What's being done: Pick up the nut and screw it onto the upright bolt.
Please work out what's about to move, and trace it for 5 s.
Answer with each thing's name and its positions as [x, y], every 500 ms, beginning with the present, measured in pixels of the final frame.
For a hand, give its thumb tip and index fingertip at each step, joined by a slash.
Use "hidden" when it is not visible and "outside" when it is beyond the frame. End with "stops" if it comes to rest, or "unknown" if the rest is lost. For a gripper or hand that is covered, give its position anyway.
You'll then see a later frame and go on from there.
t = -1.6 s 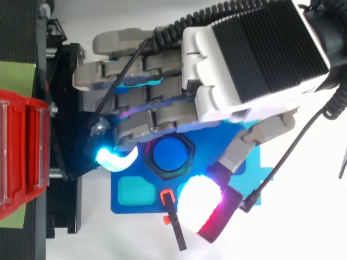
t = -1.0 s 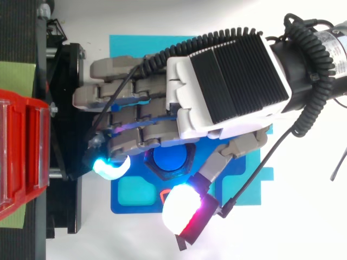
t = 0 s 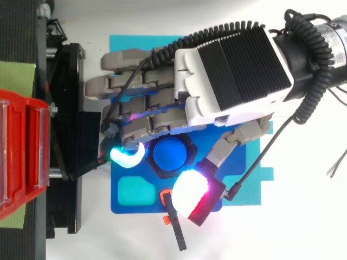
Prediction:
five-fingered robot hand: [187, 201]/[129, 159] [190, 190]/[134, 150] [195, 180]/[140, 141] [201, 169]/[153, 131] [209, 147]/[166, 112] [225, 122]/[150, 85] [221, 133]/[137, 95] [200, 177]/[132, 138] [198, 190]/[132, 149] [198, 188]/[136, 146] [200, 178]/[144, 134]

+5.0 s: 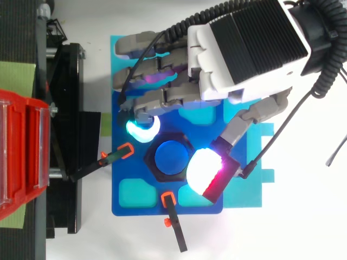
five-fingered robot hand: [200, 178]/[144, 134] [203, 173]/[153, 129] [207, 166]/[163, 122] [216, 150]/[175, 109] [217, 149]/[171, 109] [205, 173]/[144, 132] [192, 198]/[117, 154] [194, 196]/[124, 155] [195, 195]/[131, 155] [197, 188]/[137, 145] [200, 181]/[143, 134]

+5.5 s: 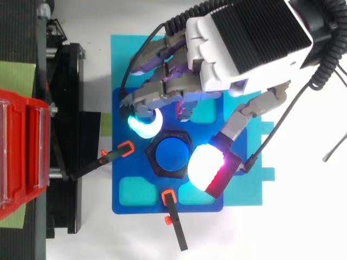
five-fingered robot hand: [202, 173]/[147, 129] [207, 160]/[155, 121] [212, 155]/[136, 111] [197, 179]/[119, 136] [195, 203]/[121, 159] [195, 203]/[124, 159] [196, 199]/[129, 157] [198, 191]/[135, 151] [200, 183]/[136, 146] [202, 178]/[139, 138] [203, 177]/[136, 134]

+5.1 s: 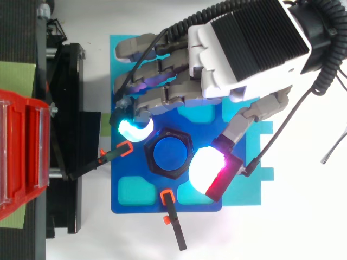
five-fingered robot hand: [203, 177]/[136, 133] [204, 183]/[139, 139] [205, 180]/[143, 136] [207, 174]/[146, 134] [214, 177]/[146, 133] [216, 177]/[147, 132] [220, 174]/[148, 127] [233, 156]/[145, 110] [301, 117]/[192, 51] outside outside

